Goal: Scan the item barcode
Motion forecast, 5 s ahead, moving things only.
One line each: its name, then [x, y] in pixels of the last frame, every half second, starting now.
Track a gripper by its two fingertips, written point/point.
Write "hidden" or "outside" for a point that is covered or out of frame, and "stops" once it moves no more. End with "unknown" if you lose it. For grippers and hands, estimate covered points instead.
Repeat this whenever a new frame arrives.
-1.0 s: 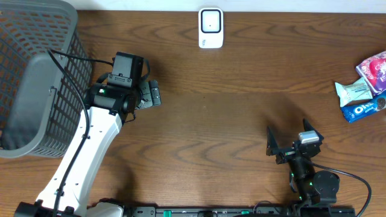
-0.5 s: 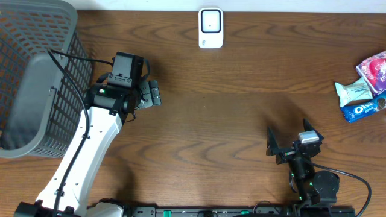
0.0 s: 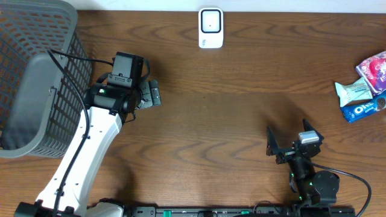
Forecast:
robot's left gripper: [121, 97]/[151, 93] [118, 102]/[150, 98] [107, 106]/[141, 101] [97, 133]/[128, 126] [96, 122]/[126, 117] [94, 127]/[122, 120] stops

